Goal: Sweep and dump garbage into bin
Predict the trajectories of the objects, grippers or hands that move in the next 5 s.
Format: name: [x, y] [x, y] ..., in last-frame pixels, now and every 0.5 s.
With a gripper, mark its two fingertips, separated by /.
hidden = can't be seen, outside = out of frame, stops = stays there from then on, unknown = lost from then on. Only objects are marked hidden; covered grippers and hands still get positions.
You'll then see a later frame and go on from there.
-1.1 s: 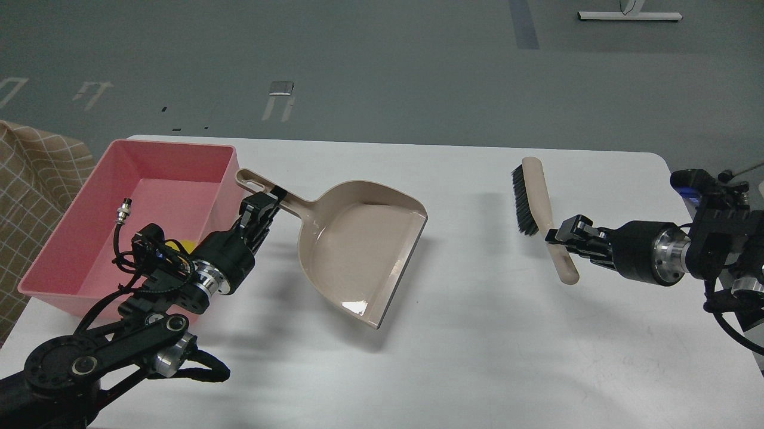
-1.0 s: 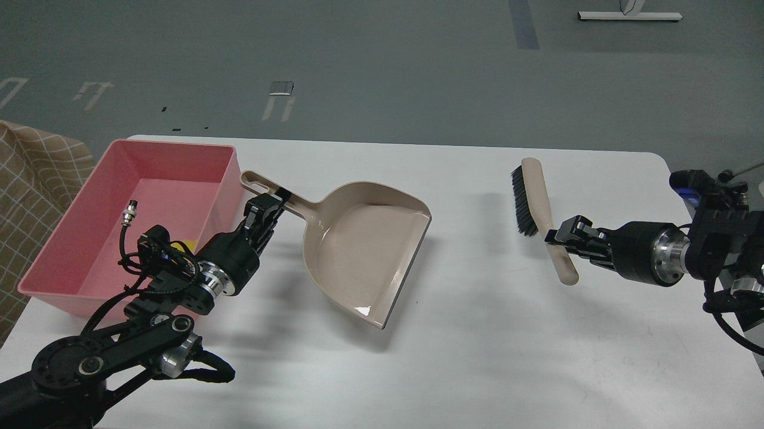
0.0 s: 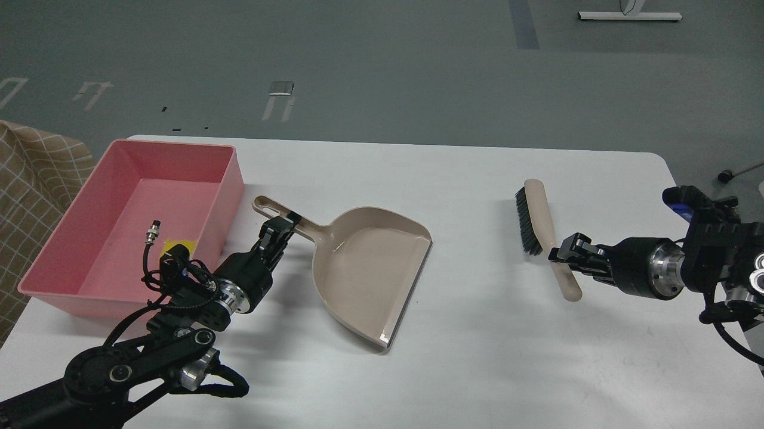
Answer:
robot's left gripper: [297, 218]/[297, 218] [300, 222]/[300, 222] [300, 222]/[299, 227] [306, 215]/[302, 232] [305, 210]/[297, 236] [303, 206]/[294, 238] [302, 204]/[294, 237] [304, 207]/[296, 240] [293, 209]/[285, 242] [269, 201]/[259, 233] [235, 98]/[224, 132]
robot's right gripper: [555, 259]/[555, 259] [556, 260]/[556, 260] [554, 260]/[554, 260] [554, 259]/[555, 260] [548, 252]/[562, 262] [543, 247]/[568, 265] [546, 233]/[581, 259] [547, 212]/[582, 238] [547, 202]/[582, 228] [550, 165]/[585, 194] [577, 55]/[593, 104]

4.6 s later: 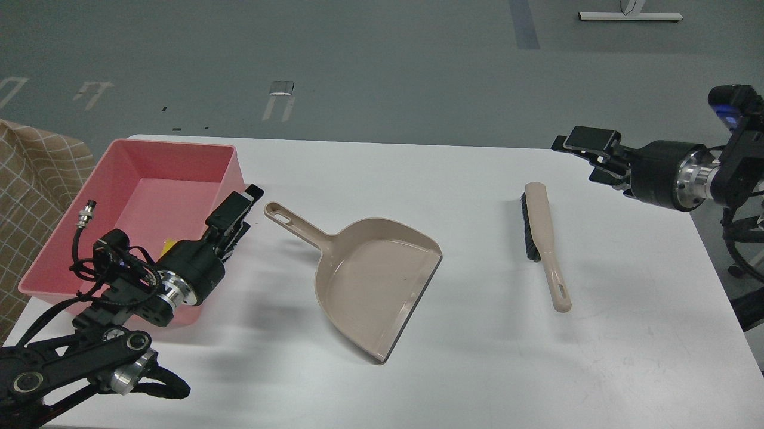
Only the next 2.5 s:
robot's left gripper: [258, 183]/[247, 215] [221, 40]/[213, 78] outside outside outside outside/[308, 17]
robot's right gripper: [558, 136]/[591, 167] [588, 13]/[585, 75] outside outside outside/[542, 22] [600, 33]/[549, 77]

